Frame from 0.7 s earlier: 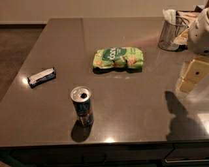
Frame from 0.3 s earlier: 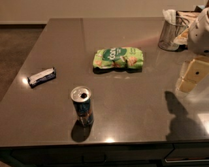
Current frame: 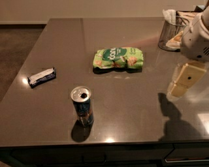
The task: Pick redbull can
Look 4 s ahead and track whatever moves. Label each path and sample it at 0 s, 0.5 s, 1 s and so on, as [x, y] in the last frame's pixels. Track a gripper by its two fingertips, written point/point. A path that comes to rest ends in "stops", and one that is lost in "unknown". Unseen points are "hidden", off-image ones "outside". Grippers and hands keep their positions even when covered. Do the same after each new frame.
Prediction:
blue and silver Red Bull can: [83, 106] [83, 106] [83, 106] [83, 106] [83, 106] [83, 106] [84, 103] [87, 94] [93, 74]
robot gripper: [170, 98]/[167, 45] [147, 106]/[147, 54] [126, 114]/[129, 61] [107, 121]/[111, 67] [88, 129]/[93, 72] [77, 129]/[82, 77] [73, 116]/[77, 84] [74, 98]/[77, 80] [80, 75]/[84, 56]

